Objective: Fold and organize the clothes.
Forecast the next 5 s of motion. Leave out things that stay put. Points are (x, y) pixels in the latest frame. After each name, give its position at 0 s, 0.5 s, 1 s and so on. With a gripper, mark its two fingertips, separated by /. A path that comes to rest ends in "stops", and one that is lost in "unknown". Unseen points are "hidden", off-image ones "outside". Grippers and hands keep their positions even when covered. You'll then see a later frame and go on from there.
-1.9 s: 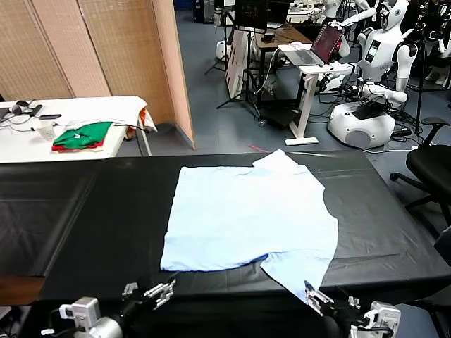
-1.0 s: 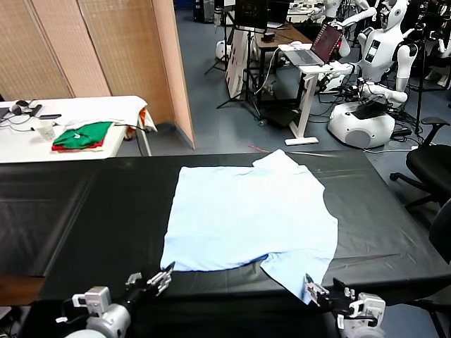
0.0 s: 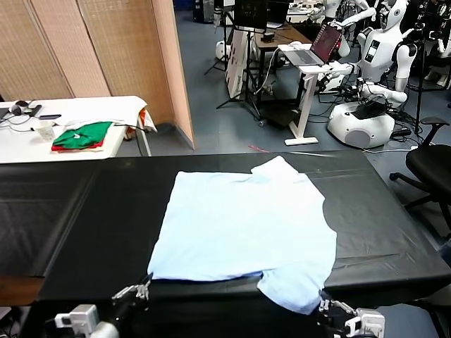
light blue T-shirt: (249, 229) (245, 227) (245, 211) (245, 209) (243, 209) (241, 210) (239, 212) (237, 221) (233, 229) (230, 233) (230, 233)
robot's left gripper: (153, 272)/(155, 272) (148, 254)/(151, 254) (161, 222)/(163, 222) (168, 214)/(170, 214) (149, 224)/(165, 224) (144, 241)/(170, 241) (149, 241)/(165, 242) (144, 249)/(147, 249) (137, 274)/(140, 274) (125, 266)/(128, 266) (134, 228)/(162, 226)
robot's right gripper: (321, 286)/(318, 285) (322, 239)/(319, 239) (320, 210)/(317, 210) (309, 209)/(307, 209) (329, 241)/(302, 244) (325, 244)/(298, 247) (323, 247)/(301, 250) (319, 260)/(316, 260) (319, 262)/(316, 263) (323, 241)/(310, 245) (317, 198)/(290, 204)

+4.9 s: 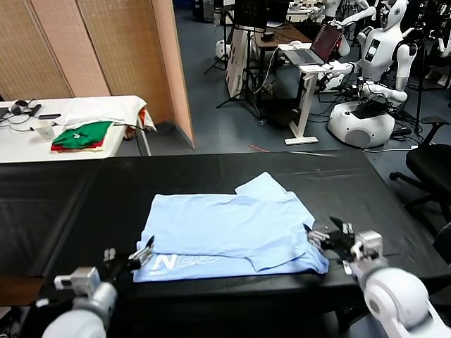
light blue T-shirt: (230, 233) (230, 233) (230, 233) (230, 233) (230, 233) (231, 234) (231, 237) (231, 240) (229, 244) stops
robot's left gripper: (132, 234)/(157, 233) (144, 203)/(168, 201) (150, 195)/(173, 194) (151, 194)/(173, 192) (154, 199)/(176, 198) (160, 193)/(162, 193) (147, 200)/(150, 200) (151, 223)/(154, 223) (151, 235)/(153, 236) (150, 229)/(153, 230) (141, 218)/(163, 219)
robot's right gripper: (323, 204)/(296, 210) (301, 185)/(278, 190) (295, 178)/(273, 183) (290, 181)/(269, 185) (287, 183)/(268, 186) (283, 173)/(280, 174) (295, 180)/(293, 181) (300, 210)/(298, 211) (296, 228)/(294, 229) (299, 220)/(297, 220) (316, 205)/(290, 207)

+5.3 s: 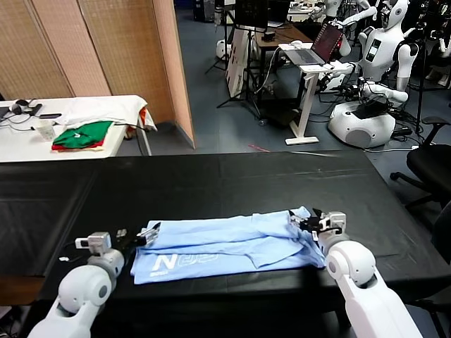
light blue T-shirt: (228, 246) (225, 244) (222, 242) (221, 242) (221, 242) (222, 242) (208, 241) (190, 240) (187, 240) (200, 239) (203, 239)
robot's left gripper: (139, 223)/(163, 222) (141, 227)/(166, 227) (144, 219)/(147, 219) (133, 223)/(145, 223) (122, 242)/(149, 237) (131, 246)/(157, 242) (133, 239)/(138, 238) (83, 226)/(87, 227) (147, 226)/(150, 226) (211, 222)/(214, 222) (224, 219)/(227, 219)
robot's right gripper: (313, 206)/(289, 208) (313, 207)/(289, 207) (295, 203)/(291, 203) (322, 202)/(297, 202) (323, 203)/(297, 203) (321, 202)/(295, 203) (323, 202)/(296, 202) (322, 208)/(295, 208) (330, 217)/(302, 215) (333, 226)/(305, 224) (329, 227)/(301, 224)

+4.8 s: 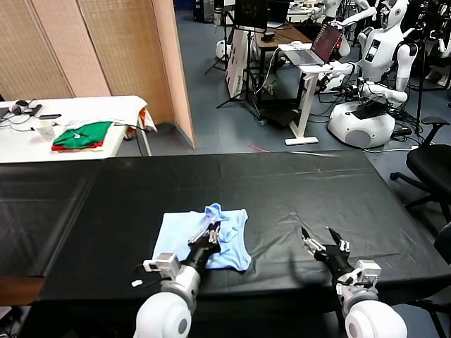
light blue T-shirt: (203, 239) (204, 239) (204, 239) (204, 239) (197, 239) (180, 238) (164, 238) (122, 229) (91, 226) (139, 237) (153, 240)
robot's left gripper: (220, 219)/(223, 219) (228, 220)/(231, 220) (232, 223)/(240, 222) (181, 212)/(207, 207) (153, 224)/(177, 219) (157, 235)/(178, 228) (164, 231)/(167, 229) (105, 212)/(109, 212) (74, 195)/(79, 196) (175, 225)/(178, 225) (170, 210)/(194, 213)
robot's right gripper: (330, 226)/(302, 223) (327, 227)/(299, 225) (309, 224)/(282, 226) (274, 220)/(248, 229) (285, 220)/(258, 227) (292, 218)/(265, 224) (293, 218)/(265, 223) (296, 219)/(268, 224) (294, 225)/(266, 229) (291, 227)/(264, 230) (251, 234)/(227, 235)

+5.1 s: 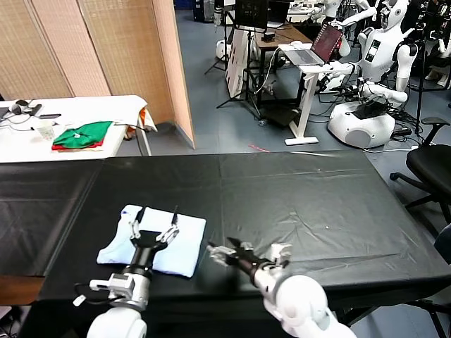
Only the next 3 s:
light blue T-shirt: (154, 240) (155, 240) (173, 240) (204, 237) stops
robot's left gripper: (159, 206)/(190, 209) (138, 205)/(171, 209) (131, 207)/(165, 209) (132, 211)/(165, 213) (132, 222)/(165, 224) (132, 246)/(165, 249) (136, 265)/(168, 266)
robot's right gripper: (242, 234)/(218, 236) (208, 243)/(185, 245) (202, 244)/(198, 245) (245, 225)/(241, 225) (286, 228)/(260, 234) (332, 232)/(299, 236) (354, 272)/(318, 270)

